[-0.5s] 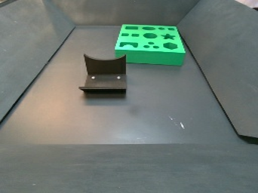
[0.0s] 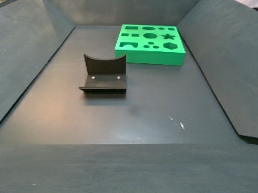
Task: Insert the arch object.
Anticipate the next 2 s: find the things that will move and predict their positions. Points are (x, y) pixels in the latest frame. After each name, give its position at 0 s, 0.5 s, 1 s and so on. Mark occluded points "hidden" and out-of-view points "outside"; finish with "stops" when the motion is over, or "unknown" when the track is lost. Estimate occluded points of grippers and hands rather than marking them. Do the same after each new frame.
green arch peg: hidden (128, 2) (130, 13) (131, 25) (133, 35)

